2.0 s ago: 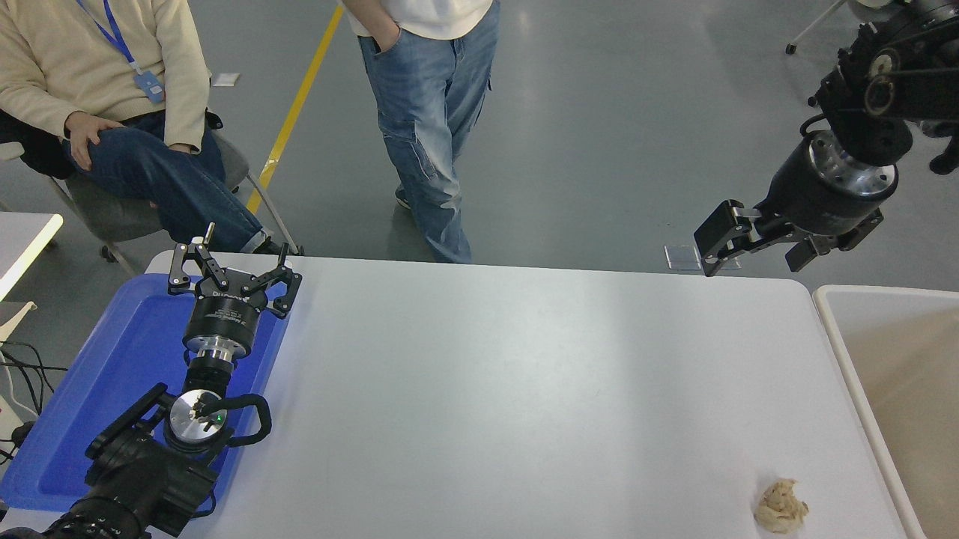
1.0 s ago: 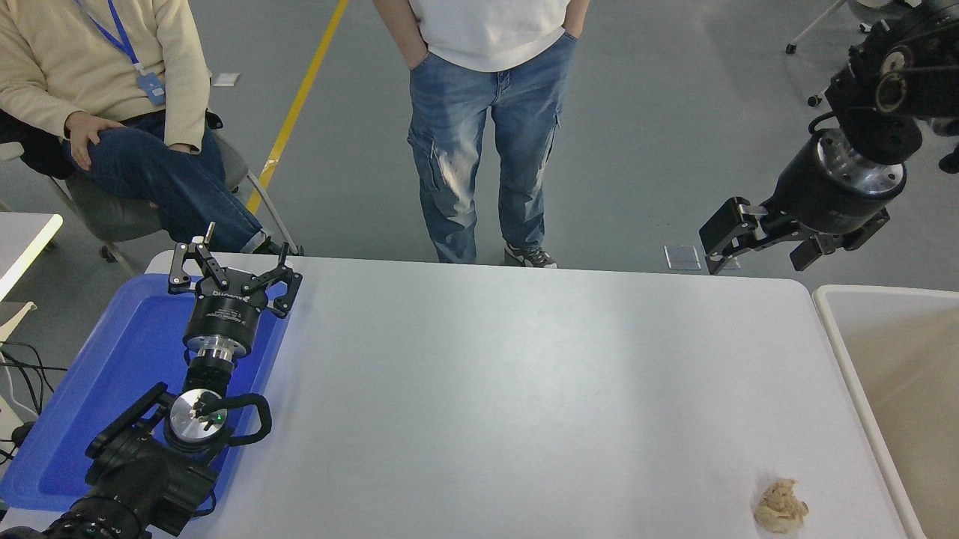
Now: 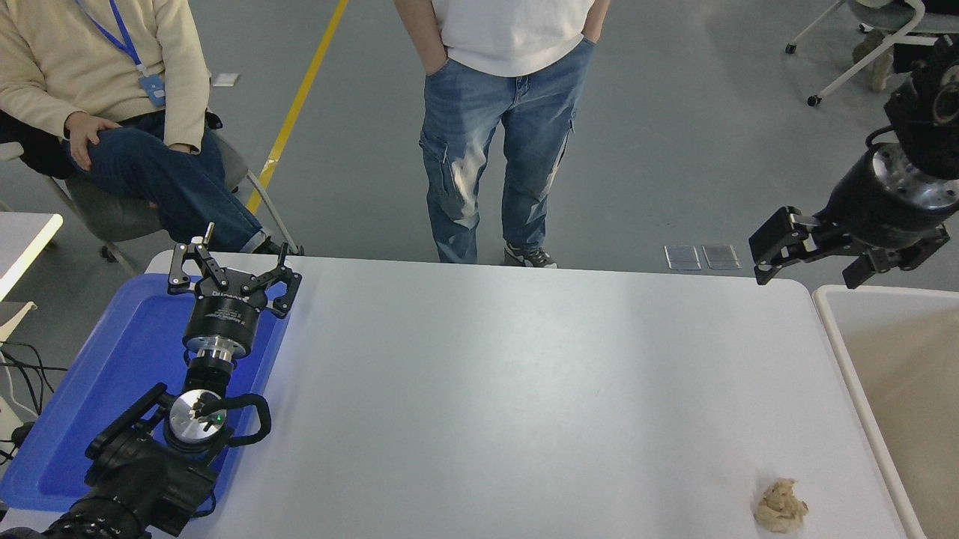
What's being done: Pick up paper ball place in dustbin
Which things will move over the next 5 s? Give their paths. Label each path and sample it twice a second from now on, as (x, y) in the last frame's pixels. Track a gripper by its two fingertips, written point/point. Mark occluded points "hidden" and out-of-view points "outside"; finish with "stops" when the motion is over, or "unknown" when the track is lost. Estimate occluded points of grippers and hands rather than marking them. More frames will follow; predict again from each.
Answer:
crumpled brown paper ball: (781, 506) (781, 506) (781, 506) (781, 506) (781, 506) (781, 506) (781, 507) (781, 509) (782, 513) (791, 503) (817, 453)
robot's right gripper: (758, 275)/(840, 279) (799, 303)/(886, 307) (828, 370)/(914, 379) (799, 409)/(875, 417) (781, 454)/(852, 460) (755, 487)/(822, 496) (759, 496)/(824, 504) (762, 501)/(811, 507) (782, 517)/(782, 517) (789, 500)/(789, 500) (806, 452)/(806, 452)

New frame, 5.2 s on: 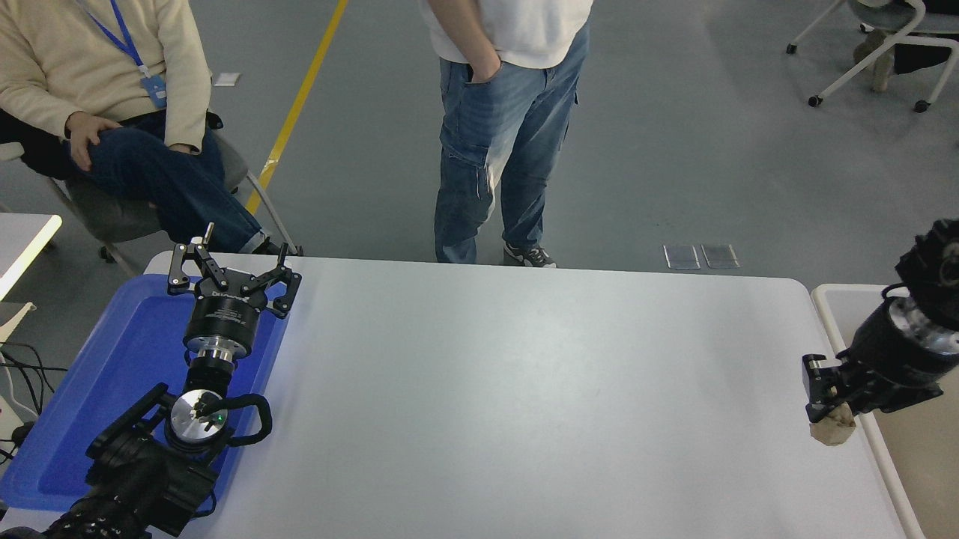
crumpled brown paper ball: (832, 424) (878, 299) (895, 248) (904, 237) hidden hidden hidden hidden hidden hidden hidden
robot's right gripper: (823, 419)/(823, 419) (868, 296)/(868, 296) (883, 230)/(883, 230) (934, 233)/(934, 233) outside outside outside outside outside outside outside

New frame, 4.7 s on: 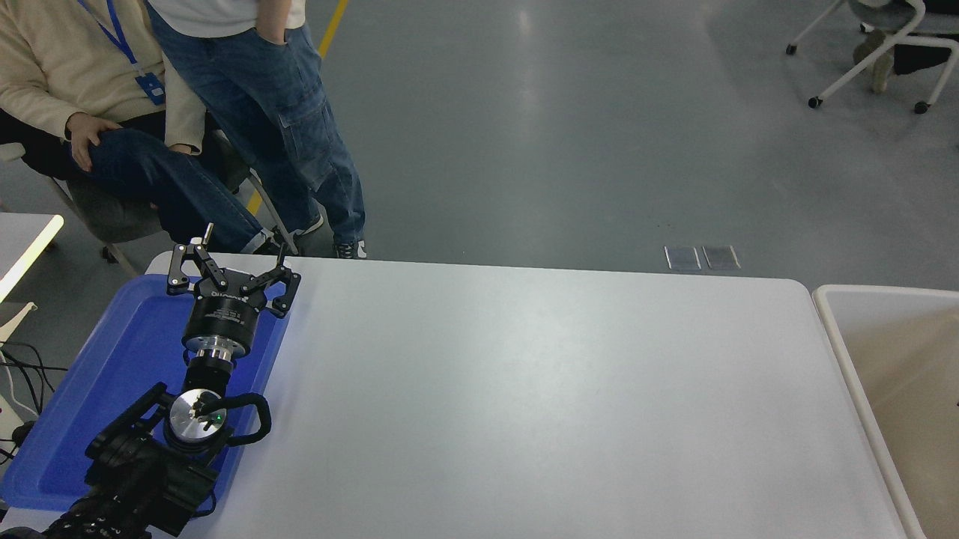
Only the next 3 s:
robot's right gripper: outside outside outside outside outside (924, 260)/(905, 315) (842, 243)/(790, 283)

